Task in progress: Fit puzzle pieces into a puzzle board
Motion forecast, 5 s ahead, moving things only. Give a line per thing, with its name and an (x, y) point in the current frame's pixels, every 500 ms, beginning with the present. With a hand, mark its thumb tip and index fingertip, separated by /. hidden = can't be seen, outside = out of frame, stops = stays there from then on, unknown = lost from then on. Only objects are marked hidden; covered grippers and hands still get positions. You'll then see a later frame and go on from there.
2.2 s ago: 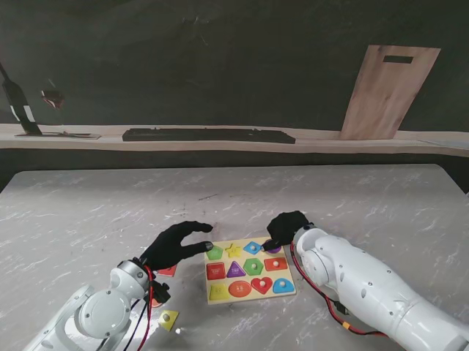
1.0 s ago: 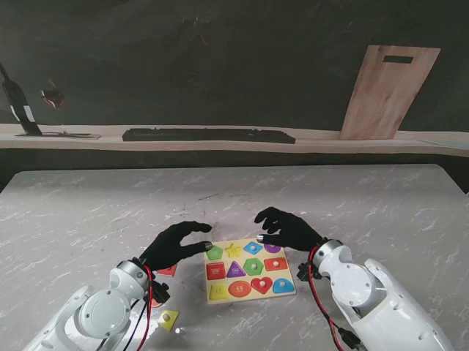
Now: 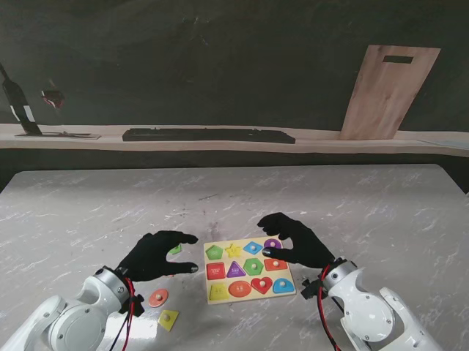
left hand: (197, 268)/(197, 240) (183, 290)/(175, 274) (174, 305)/(162, 295) (170, 311)/(158, 300) (167, 316)/(158, 304) (170, 323)/(164, 306) (174, 326)/(169, 309) (173, 326)/(169, 310) (171, 327)/(168, 312) (170, 327)/(169, 314) (169, 325)/(171, 314)

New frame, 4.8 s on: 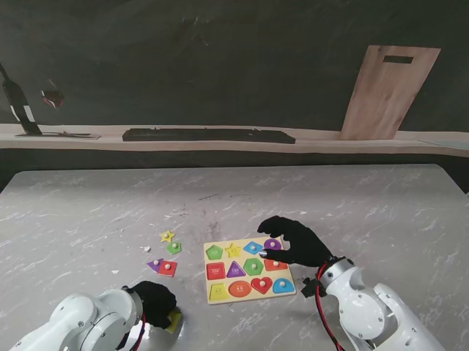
yellow trapezoid puzzle piece: (171, 321) (173, 318) (175, 314) (181, 304) (196, 287) (209, 278) (214, 280) (216, 284) (217, 288) stops
left hand: (169, 325)/(171, 314) (171, 322)/(173, 311) (172, 316)/(175, 307) (178, 306)/(181, 297) (193, 288)/(197, 280) (205, 279)/(210, 271) (211, 280)/(215, 273) (212, 283)/(218, 276) (213, 285)/(219, 280) stops

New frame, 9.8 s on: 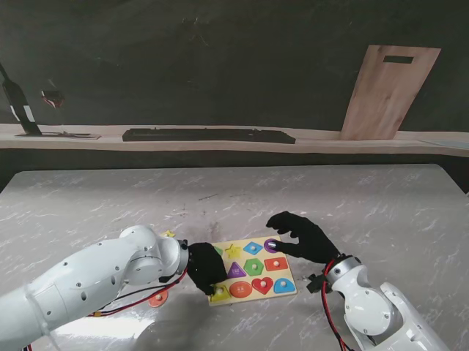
left hand: (213, 295)/(221, 282) (211, 295)/(221, 281) (213, 287)/(222, 271) (227, 290)/(228, 276) (228, 294)/(228, 278) (225, 298)/(227, 280) (224, 299)/(226, 279) (223, 289)/(222, 267) (210, 273)/(207, 251) (187, 264)/(189, 241) (174, 272)/(177, 251)

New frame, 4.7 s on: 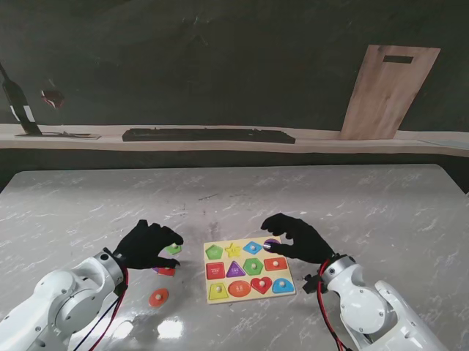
left hand: (179, 265)/(182, 242) (170, 277)/(174, 257) (161, 289)/(167, 272) (157, 297)/(160, 283) (166, 293)/(156, 285) (167, 295)/(158, 288) (167, 297)/(158, 290) (166, 298)/(159, 290) (164, 299)/(160, 291) stops

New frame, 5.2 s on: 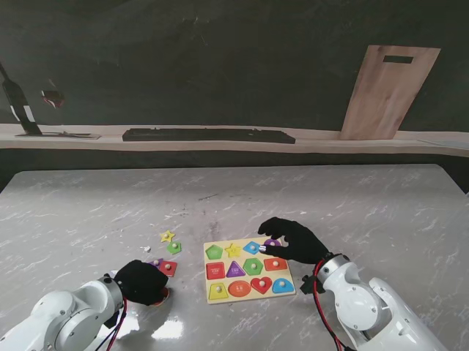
orange oval puzzle piece: (159, 297) (164, 291) (181, 282) (200, 275) (217, 274) (229, 277) (233, 280) (236, 284) (237, 287) stops
left hand: (161, 299)/(161, 292) (165, 293)/(166, 286) (182, 283)/(184, 277) (203, 277)/(205, 270) (219, 277)/(223, 269) (231, 279)/(236, 272) (235, 282)/(240, 276) (238, 286)/(243, 279) (239, 289)/(245, 281) stops
right hand: (259, 249)/(259, 233) (259, 249)/(258, 233) (262, 247)/(261, 230) (269, 243)/(269, 226) (275, 241)/(273, 224) stops

